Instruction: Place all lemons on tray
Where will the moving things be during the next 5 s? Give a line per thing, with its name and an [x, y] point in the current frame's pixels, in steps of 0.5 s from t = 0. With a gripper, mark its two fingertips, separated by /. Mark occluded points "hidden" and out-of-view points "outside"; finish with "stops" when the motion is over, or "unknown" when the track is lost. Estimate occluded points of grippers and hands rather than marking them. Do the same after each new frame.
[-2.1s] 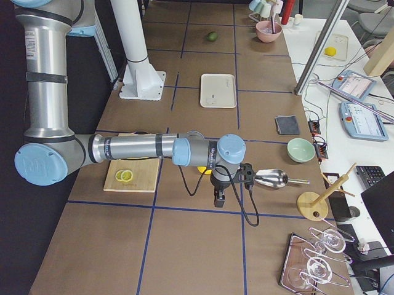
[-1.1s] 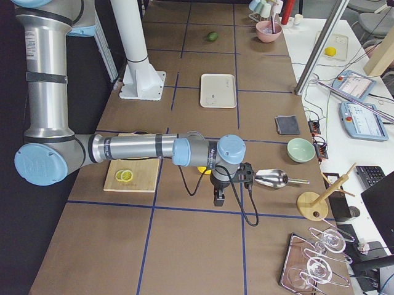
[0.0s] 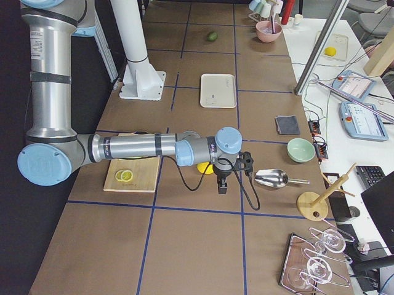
yellow lemon: [207, 167] [207, 167] [207, 167] [207, 167] [207, 167] [208, 152] [211, 123] [213, 100] [213, 91] stops
robot's right gripper: [219, 168]/[220, 187] [219, 153]/[217, 170] [212, 154]/[211, 170] [208, 157]/[207, 173] [207, 160]/[206, 175] [207, 161]/[206, 172] [212, 129]/[211, 139] [212, 91]/[209, 100] [215, 84]/[211, 92] [217, 87]/[213, 95] [217, 88]/[212, 96]

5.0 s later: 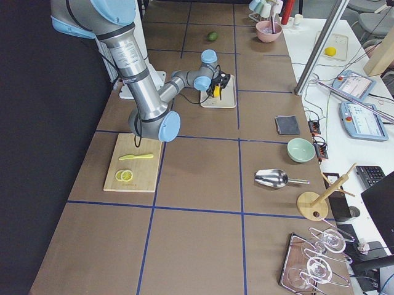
robot's left gripper: outside outside outside outside [214, 8]/[216, 12] [210, 21]/[215, 25] [210, 26]/[215, 31] [209, 29]/[214, 35] [209, 32]/[213, 38] [208, 34]/[213, 40] [210, 37]/[213, 41]
robot's right gripper: [217, 88]/[212, 96] [217, 86]/[211, 96] [219, 81]/[212, 92] [221, 105]/[217, 119] [221, 139]/[222, 156] [221, 146]/[222, 163] stops

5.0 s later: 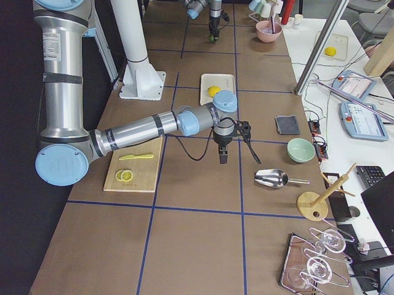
green lemon: [213, 37] [218, 47] [218, 59] [218, 71] [217, 79] stops
robot's left gripper: [210, 37]/[213, 41] [215, 48]/[218, 50] [217, 69]/[220, 71] [217, 76]/[220, 79] [215, 79]/[218, 83] [214, 79]/[218, 83] [217, 68]/[221, 71] [224, 39]/[227, 42] [227, 12]/[225, 15] outside outside
robot's right gripper: [221, 146]/[222, 162] [221, 145]/[222, 162] [221, 145]/[222, 162] [220, 146]/[221, 162] [220, 146]/[221, 163] [220, 146]/[221, 163] [221, 145]/[222, 162] [225, 151]/[226, 168] [227, 162]/[229, 181] [227, 166]/[229, 185] [225, 166]/[227, 186]

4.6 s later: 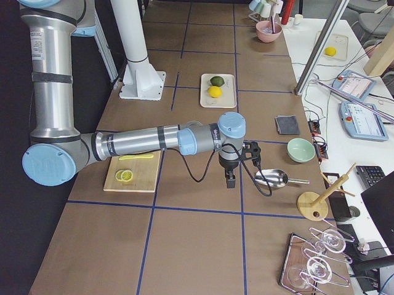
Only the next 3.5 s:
robot's left gripper: outside outside outside outside outside/[218, 1] stops
robot's right gripper: [227, 166]/[229, 185] [225, 166]/[227, 186] [224, 165]/[226, 184] [221, 164]/[224, 184] [219, 167]/[222, 186] [218, 169]/[222, 189] stops

